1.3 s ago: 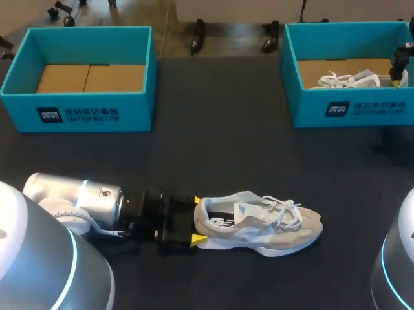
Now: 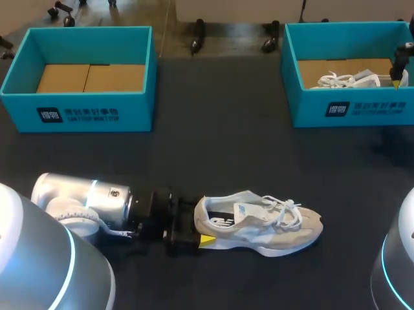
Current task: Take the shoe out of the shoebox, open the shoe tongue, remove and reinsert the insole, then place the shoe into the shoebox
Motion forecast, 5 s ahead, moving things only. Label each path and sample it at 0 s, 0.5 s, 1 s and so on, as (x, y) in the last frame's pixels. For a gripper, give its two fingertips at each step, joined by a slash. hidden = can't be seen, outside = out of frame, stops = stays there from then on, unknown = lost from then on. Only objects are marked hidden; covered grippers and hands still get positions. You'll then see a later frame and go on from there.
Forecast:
robot's left gripper: (216, 209)/(215, 238) (220, 211)/(218, 240) (218, 210)/(217, 240) (221, 210)/(221, 239) (222, 211)/(223, 241) (224, 213)/(224, 240) (224, 211)/(222, 238) stops
robot's right gripper: (397, 88)/outside (397, 88)/outside (397, 88)/outside (397, 88)/outside (397, 88)/outside (397, 88)/outside (397, 88)/outside (397, 88)/outside (397, 88)/outside (392, 90)/outside (359, 107)/(398, 108)

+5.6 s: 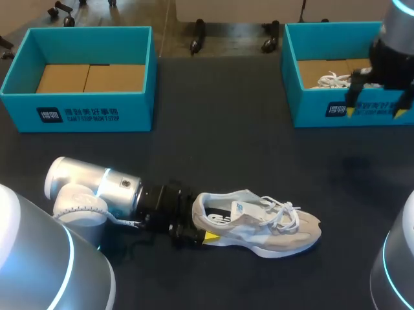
robot's right gripper: (350, 115)/(389, 117) (298, 146)/(338, 146) (280, 161)/(319, 160) (264, 184)/(304, 180) (241, 201)/(280, 197) (232, 201)/(272, 199) (228, 201)/(266, 198) (225, 210)/(262, 206) (227, 215)/(264, 208) (242, 217)/(276, 208) (245, 215)/(280, 203)

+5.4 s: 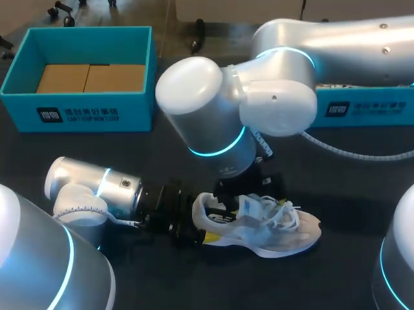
robot's right gripper: (243, 213)/(278, 205) (248, 215)/(266, 212) (254, 212)/(265, 211) (273, 211)/(274, 211) (287, 211)/(288, 211) (298, 211)/(299, 212) (309, 215)/(310, 215) (308, 222)/(309, 222) (303, 205)/(326, 212) (301, 191)/(340, 188) (295, 180)/(318, 165)

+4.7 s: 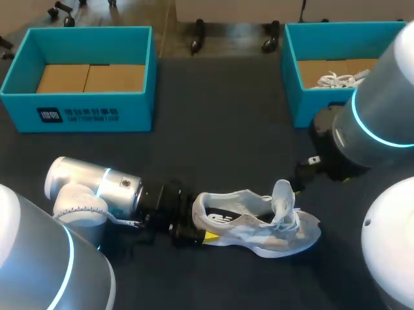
robot's right gripper: (297, 189)/(336, 178) (286, 183)/(297, 172) (272, 185)/(272, 184) (244, 188)/(244, 188) (219, 198)/(219, 198) (215, 209)/(215, 209) (221, 209)/(221, 209) (228, 216)/(228, 216) (235, 224)/(235, 224) (248, 224)/(248, 224) (253, 228)/(255, 218)

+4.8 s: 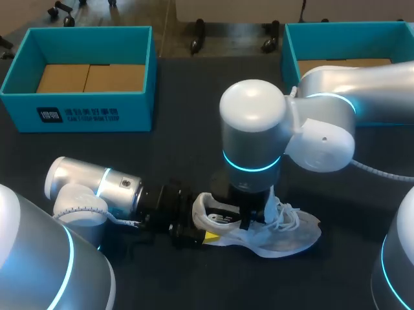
black insole with white logo: (251, 226) (251, 226) (251, 227) (251, 227) (250, 226) (251, 224) (250, 220) (247, 219) stops
robot's right gripper: (251, 226)/(253, 218) (252, 229)/(255, 219) (252, 235)/(254, 228) (252, 236)/(252, 235) (252, 234)/(252, 233) (256, 229)/(256, 227) (257, 222)/(257, 221) (256, 226)/(256, 215) (252, 229)/(252, 203) (238, 218)/(238, 204) (227, 216)/(226, 205)

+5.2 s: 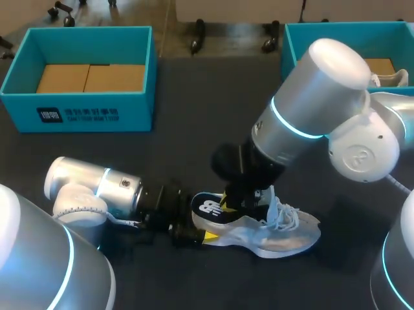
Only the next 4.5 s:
black insole with white logo: (245, 218) (245, 218) (245, 218) (245, 218) (245, 218) (245, 218) (241, 218) (237, 216) stops
robot's right gripper: (224, 210)/(224, 207) (224, 208)/(224, 204) (222, 208)/(222, 195) (224, 207)/(224, 196) (221, 208)/(221, 198) (223, 206)/(223, 205) (221, 207)/(221, 207) (211, 206)/(211, 205) (219, 214)/(213, 197) (229, 215)/(227, 202)

